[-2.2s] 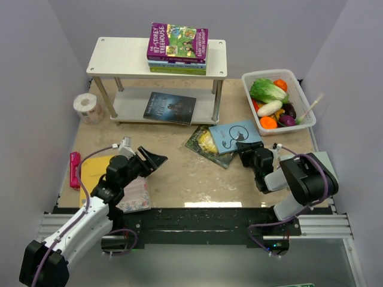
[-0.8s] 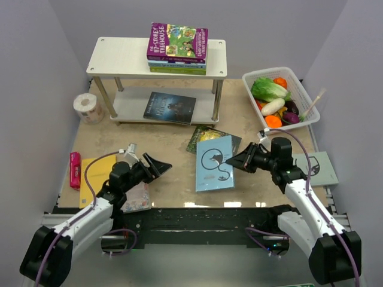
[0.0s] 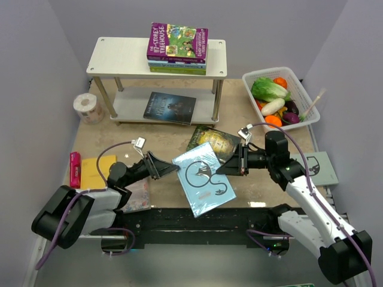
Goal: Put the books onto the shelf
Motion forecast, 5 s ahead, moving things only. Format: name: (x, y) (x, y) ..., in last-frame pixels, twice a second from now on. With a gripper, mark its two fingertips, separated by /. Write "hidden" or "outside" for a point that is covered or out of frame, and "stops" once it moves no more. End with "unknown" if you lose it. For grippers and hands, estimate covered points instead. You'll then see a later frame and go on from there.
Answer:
light blue book: (205, 179) (205, 184) (206, 179) (186, 169) (181, 167) (181, 167) (181, 167) (182, 163) (187, 175) (194, 180) (197, 188)
robot's left gripper: (178, 167)/(179, 167) (183, 174)/(183, 173) (184, 171)/(184, 170) (159, 125)/(159, 125) (162, 149)/(164, 147) (157, 171)/(161, 169) (155, 166)/(158, 164) (164, 168)/(166, 167) (162, 170)/(166, 168) (160, 152)/(169, 154) (174, 167)/(171, 174)
robot's right gripper: (217, 172)/(217, 172) (215, 175)/(216, 176) (214, 170)/(220, 171) (230, 155)/(241, 156) (219, 173)/(228, 176) (203, 173)/(212, 176) (194, 163)/(203, 165) (185, 161)/(195, 164) (186, 172)/(187, 173) (195, 175)/(196, 175) (198, 186)/(199, 185)

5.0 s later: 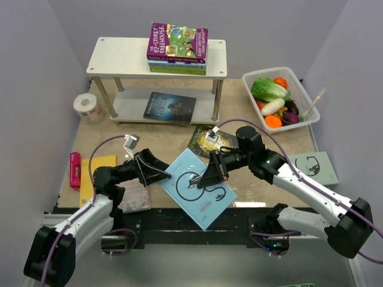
light blue book: (197, 188) (194, 181) (189, 154) (180, 129) (175, 104) (174, 103) (175, 107) stops
robot's left gripper: (174, 169)/(170, 175) (172, 174)/(171, 175) (170, 153)/(171, 153) (157, 121)/(157, 120) (159, 105)/(160, 104) (160, 104)/(161, 103) (155, 109)/(161, 103) (146, 113)/(154, 107) (129, 109)/(136, 103) (130, 116)/(137, 110) (133, 116)/(139, 110)
robot's right gripper: (198, 185)/(198, 185) (193, 179)/(193, 178) (208, 148)/(220, 145) (227, 151)/(239, 149) (226, 153)/(237, 151) (223, 153)/(233, 152) (221, 154)/(231, 153) (217, 152)/(227, 152) (212, 143)/(213, 143) (203, 124)/(203, 124) (201, 127)/(201, 127)

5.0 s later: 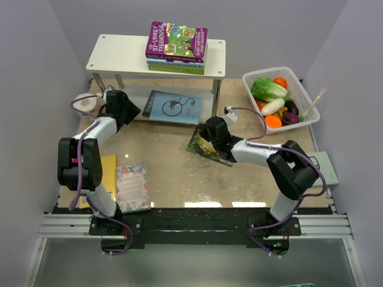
robot's left gripper: (133, 116)/(139, 110) (135, 114)/(141, 108) (140, 116)/(145, 111) (140, 117)/(145, 111) (134, 111)/(140, 105) (145, 120)/(147, 118) (150, 124)/(151, 123) (152, 116)/(153, 115) (153, 116)/(154, 115) (137, 102)/(139, 100) (138, 107)/(140, 104)
robot's right gripper: (201, 127)/(201, 127) (201, 123)/(201, 123) (199, 119)/(199, 119) (195, 118)/(195, 118) (194, 118)/(194, 118) (196, 120)/(196, 120) (195, 121)/(195, 121) (193, 118)/(193, 118) (191, 117)/(191, 117) (196, 117)/(196, 117) (182, 121)/(182, 121)

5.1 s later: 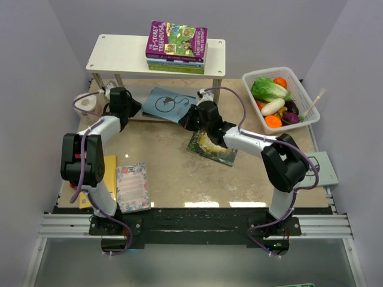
robot's left gripper: (138, 106)/(140, 104) (137, 107)/(139, 105) (139, 108)/(141, 106) (139, 108)/(141, 106) (138, 108)/(141, 105) (129, 106)/(131, 102) (130, 112)/(132, 109) stops
robot's right gripper: (180, 121)/(180, 121) (179, 125)/(179, 125) (183, 126)/(183, 126) (183, 123)/(183, 123) (184, 121)/(184, 121) (193, 124)/(194, 124) (193, 118)/(193, 118) (193, 118)/(193, 118) (191, 118)/(191, 118) (190, 119)/(190, 119) (197, 122)/(201, 122)

